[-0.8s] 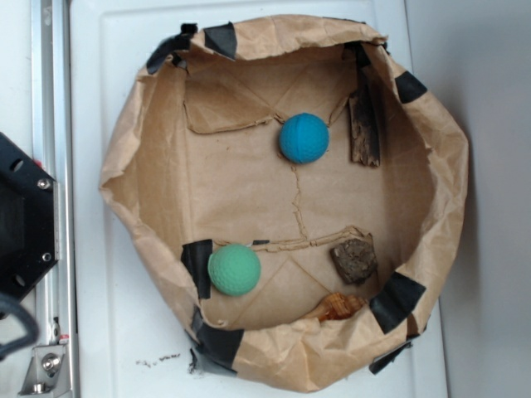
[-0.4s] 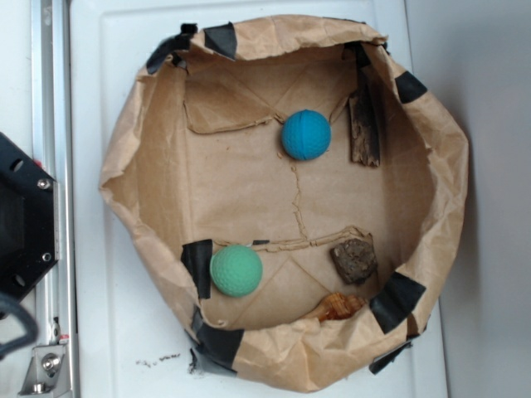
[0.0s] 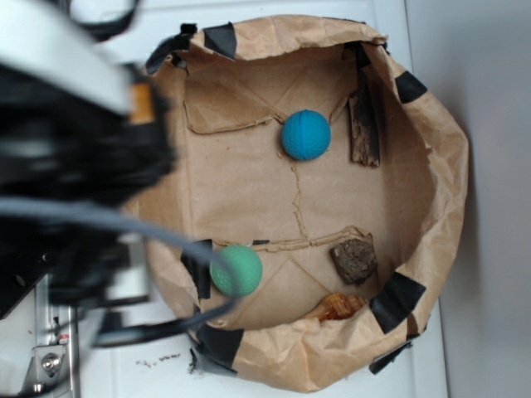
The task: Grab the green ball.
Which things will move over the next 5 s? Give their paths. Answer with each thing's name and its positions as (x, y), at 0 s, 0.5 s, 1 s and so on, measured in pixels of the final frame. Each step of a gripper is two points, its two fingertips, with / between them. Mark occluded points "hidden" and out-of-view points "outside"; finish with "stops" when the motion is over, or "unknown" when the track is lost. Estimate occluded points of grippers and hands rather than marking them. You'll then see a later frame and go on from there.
green ball: (236, 270) (236, 270) (236, 270) (236, 270) (236, 270) (236, 270) (236, 270) (233, 277) (229, 272) (231, 283) (235, 285)
robot's right gripper: (120, 170)/(118, 297) (228, 168)/(241, 276) (229, 187)/(252, 277) (220, 208)/(240, 292) (219, 218)/(236, 302) (219, 219)/(235, 303) (223, 215)/(237, 293) (220, 228)/(231, 305) (217, 246)/(226, 326) (223, 258)/(230, 334) (232, 271)/(232, 343)

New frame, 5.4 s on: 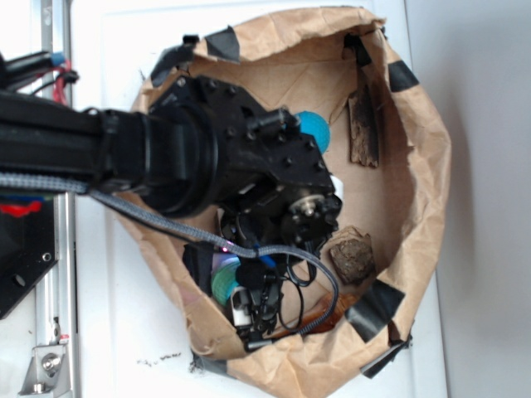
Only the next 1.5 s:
green ball: (238, 283) (237, 268) (241, 223) (245, 178)
robot's right gripper: (228, 266)/(232, 329) (227, 273)/(230, 316) (231, 267)/(234, 303) (248, 175)/(259, 211)

